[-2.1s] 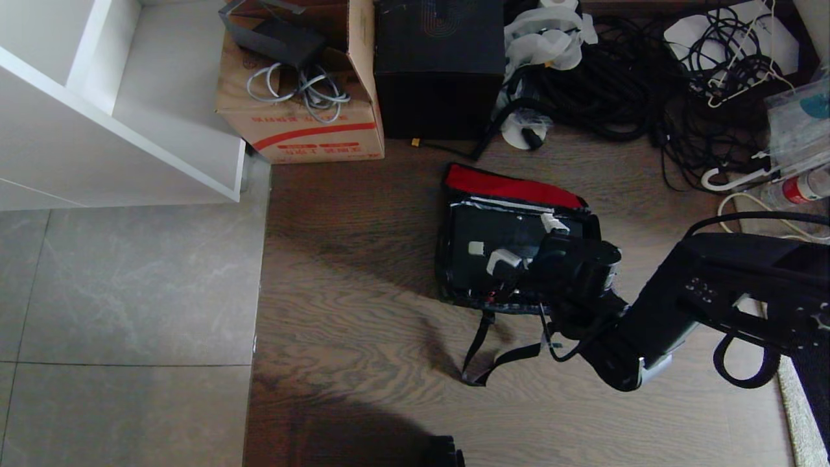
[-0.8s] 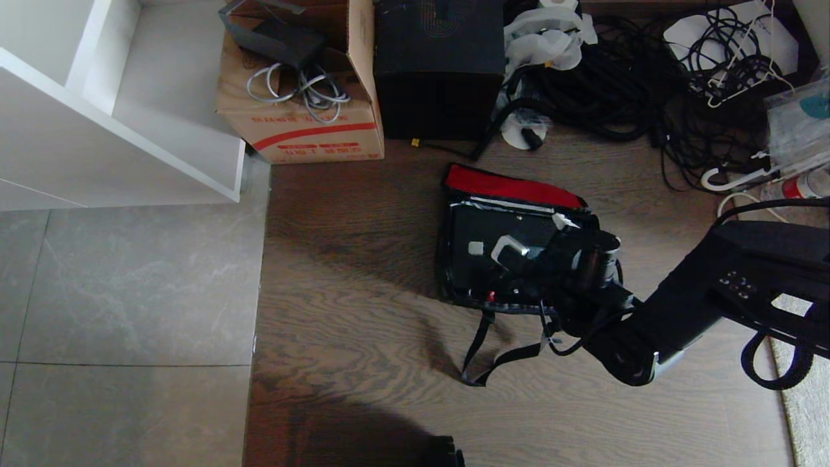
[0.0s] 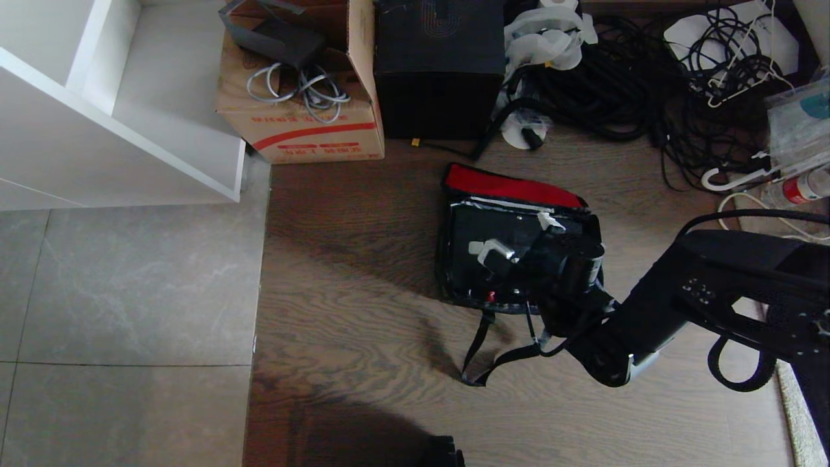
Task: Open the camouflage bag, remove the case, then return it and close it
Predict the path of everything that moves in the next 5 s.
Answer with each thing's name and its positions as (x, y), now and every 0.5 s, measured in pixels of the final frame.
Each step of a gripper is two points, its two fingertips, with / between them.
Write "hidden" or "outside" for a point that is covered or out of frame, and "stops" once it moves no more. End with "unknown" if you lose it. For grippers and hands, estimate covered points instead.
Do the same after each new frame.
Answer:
camouflage bag with red lid: (516, 246) (516, 246) (517, 243) (517, 239) (517, 237) (517, 239) (524, 237) (531, 228) (532, 225) stops
black case with handle: (517, 256) (517, 256) (519, 251) (520, 247) (520, 245) (519, 250) (525, 248) (537, 232) (540, 227) (542, 223) (544, 218)
robot's right gripper: (515, 257)/(542, 214) (524, 254)/(546, 212) (527, 238)/(552, 198) (531, 235)/(559, 198) (530, 238)/(557, 202) (533, 240)/(544, 225) (541, 223)/(544, 220) (555, 198)/(558, 194) (561, 186)/(565, 181) (562, 184)/(566, 179) (567, 175)/(572, 170)

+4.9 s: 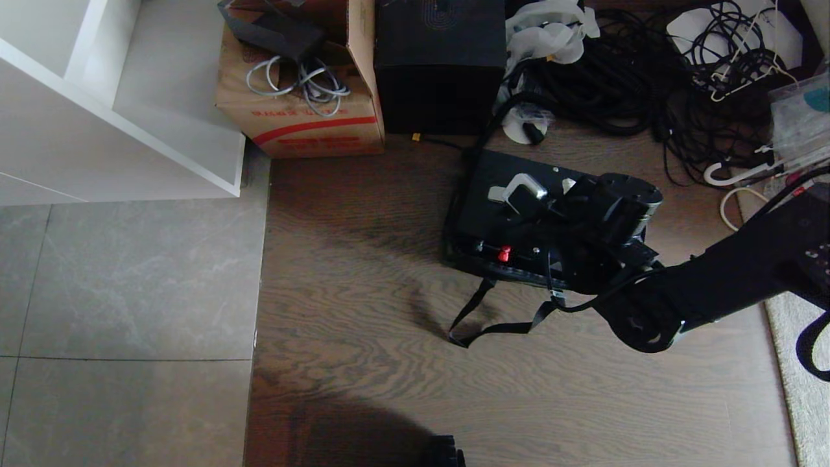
camouflage bag with red lid: (532, 221) (531, 216) (530, 213) (528, 214) (528, 215) (528, 215) (528, 215) (528, 215) (528, 216) (519, 225) (482, 246)
black case with handle: (543, 219) (547, 213) (549, 207) (541, 199) (570, 188) (617, 177) (651, 166) (676, 167) (671, 173) (643, 193) (609, 213)
robot's right gripper: (566, 176)/(571, 171) (575, 163)/(580, 158) (575, 149)/(581, 143) (569, 141)/(576, 136) (607, 129)/(614, 122) (669, 118)/(677, 112) (728, 102)/(737, 96) (769, 105)/(779, 99) (766, 117)/(775, 112) (709, 154)/(716, 151) (644, 182)/(649, 179)

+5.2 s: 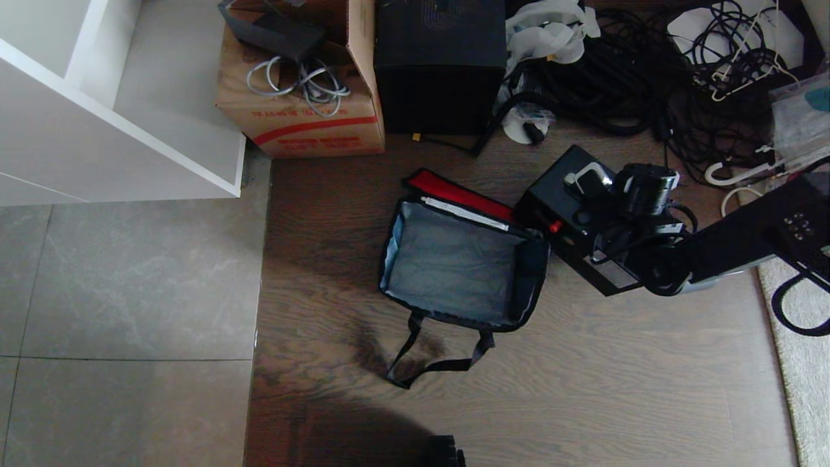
robot's right gripper: (641, 187)/(646, 183) (635, 191)/(641, 188) (621, 218)/(640, 206) (595, 270)/(629, 241) (690, 273)/(701, 266) outside outside outside stops

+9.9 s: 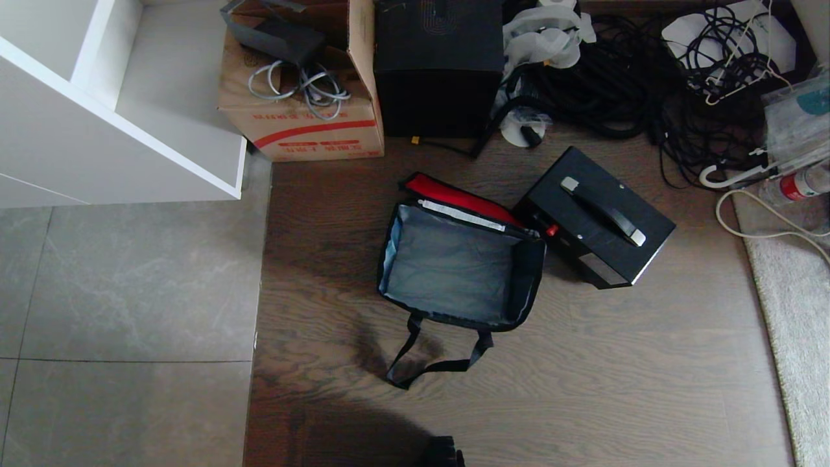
robot's right gripper: outside outside outside outside (619, 258)/(620, 258) (568, 225)/(582, 224) (587, 231)/(623, 210) (597, 203)/(647, 176) stops

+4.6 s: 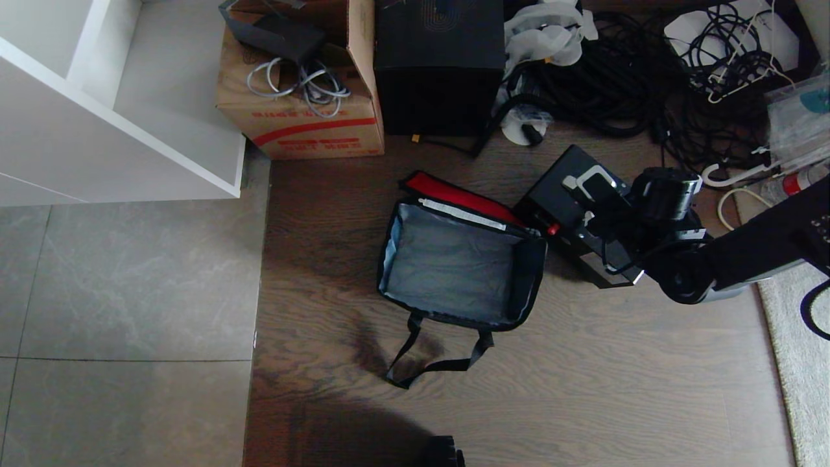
black case with handle: (594, 217) (594, 217) (594, 217) (595, 215) (597, 213) (599, 212) (599, 216) (611, 218) (653, 195) (647, 180) (633, 167)
robot's right gripper: (594, 210)/(644, 176) (595, 206)/(646, 171) (596, 208)/(646, 174) (607, 192)/(657, 158) (631, 184)/(683, 152) (636, 194)/(687, 164) (638, 198)/(666, 183) (654, 186)/(660, 183) (709, 153)/(717, 149) (765, 114)/(776, 108) (709, 91)/(721, 84)

